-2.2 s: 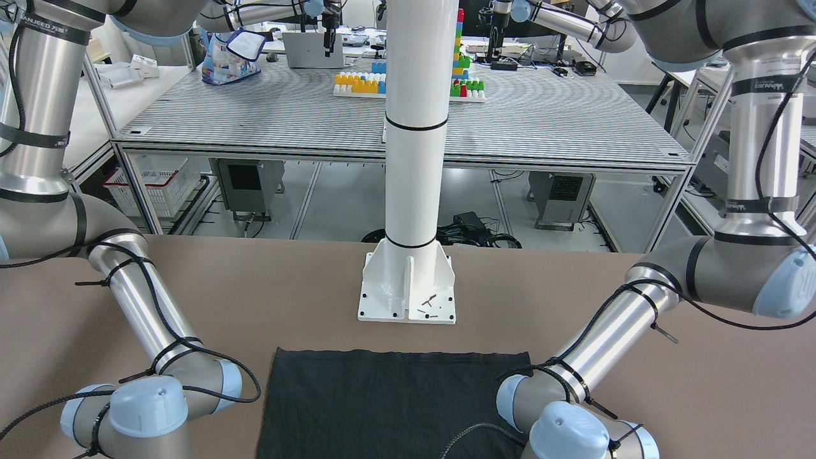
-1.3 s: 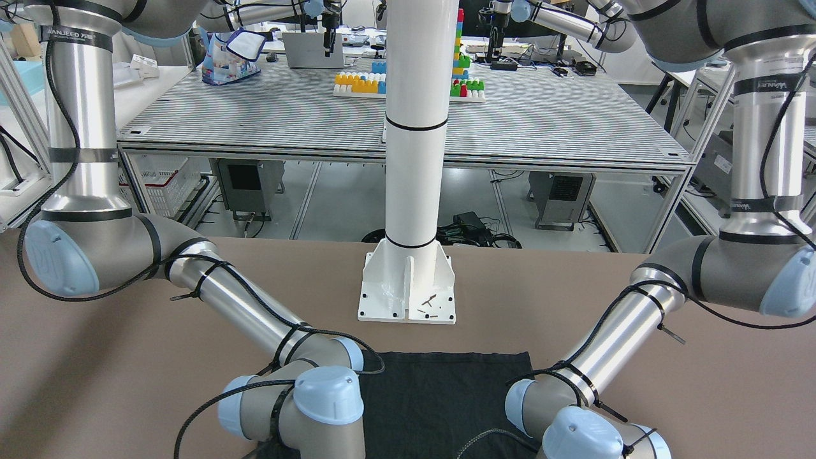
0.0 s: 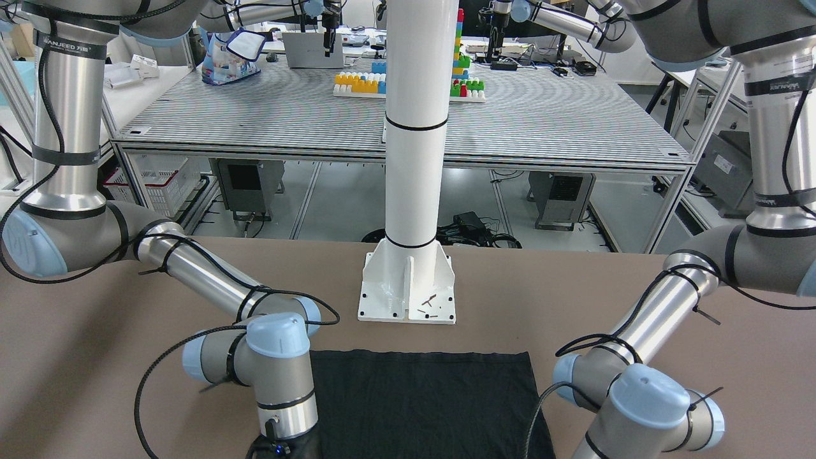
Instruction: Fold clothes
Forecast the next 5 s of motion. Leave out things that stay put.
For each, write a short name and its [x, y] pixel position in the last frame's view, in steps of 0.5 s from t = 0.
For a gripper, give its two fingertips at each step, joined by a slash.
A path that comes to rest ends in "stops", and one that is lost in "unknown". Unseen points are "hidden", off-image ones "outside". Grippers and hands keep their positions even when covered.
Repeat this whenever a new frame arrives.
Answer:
left gripper: outside [272, 425]/[315, 426] [274, 405]/[313, 407] [278, 370]/[310, 372] [280, 351]/[308, 353] [279, 354]/[306, 356] [276, 358]/[303, 358] [270, 361]/[297, 359] [264, 365]/[292, 359] [268, 363]/[290, 358] [280, 358]/[291, 356]
right gripper: outside [533, 430]/[573, 444] [526, 407]/[563, 418] [514, 368]/[547, 373] [509, 346]/[535, 349] [512, 349]/[529, 353] [516, 352]/[525, 357] stops

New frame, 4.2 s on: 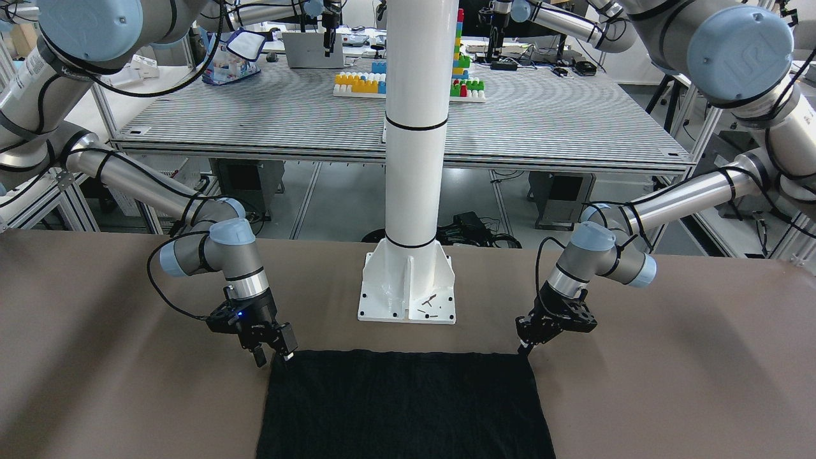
black T-shirt: [404, 407] [404, 407] [404, 407] [404, 407] [404, 407] [404, 407] [405, 404] [402, 390] [398, 376] [395, 364] [394, 367]
left gripper: [261, 366]/[289, 360] [273, 361]/[291, 357] [284, 356]/[292, 355] [289, 355]/[294, 353] [291, 353]/[296, 352] [293, 351]/[298, 351] [310, 329]/[315, 329] [310, 293]/[315, 293] [311, 258]/[316, 258] [310, 230]/[316, 230] [306, 253]/[311, 253]
right gripper: [520, 354]/[524, 356] [520, 354]/[523, 356] [519, 354]/[523, 356] [518, 354]/[522, 356] [516, 353]/[520, 354] [514, 351]/[518, 352] [507, 345]/[511, 348] [500, 312]/[504, 314] [493, 278]/[497, 280] [488, 252]/[492, 254] [495, 274]/[499, 276]

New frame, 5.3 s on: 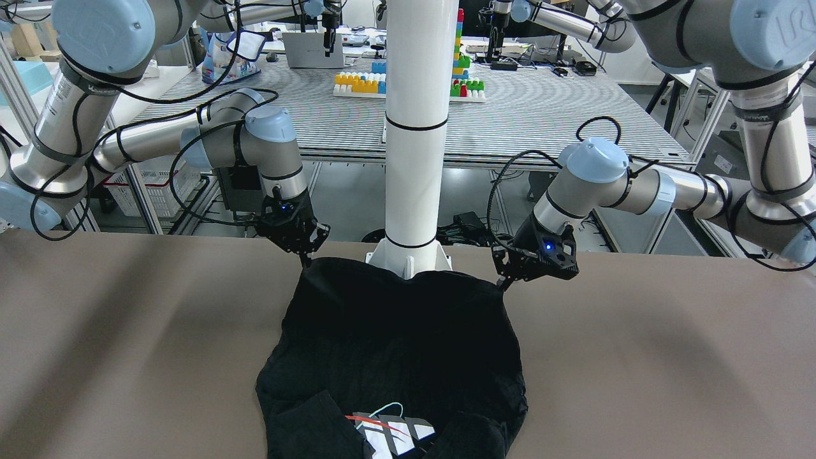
black T-shirt: [394, 368] [389, 386] [384, 403] [382, 415] [383, 418] stops
left gripper: [303, 265]/[309, 265] [270, 319]/[275, 319] [236, 374]/[242, 373] [214, 408]/[221, 407] outside outside outside outside outside outside outside
right gripper: [498, 286]/[502, 288] [511, 345]/[516, 348] [524, 405]/[529, 407] [532, 442]/[538, 445] outside outside outside outside [520, 422]/[555, 435] [522, 419]/[542, 428] [524, 417]/[530, 420]

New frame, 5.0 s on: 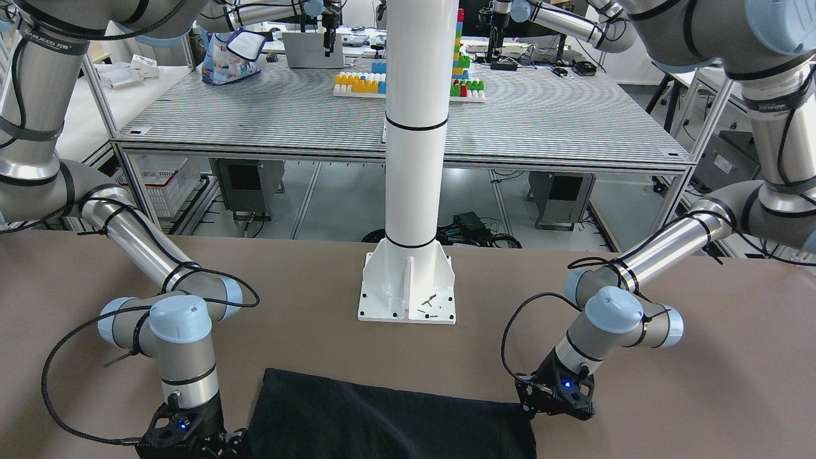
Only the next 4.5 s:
black T-shirt: [386, 423] [381, 424] [376, 424] [369, 426] [367, 429] stops

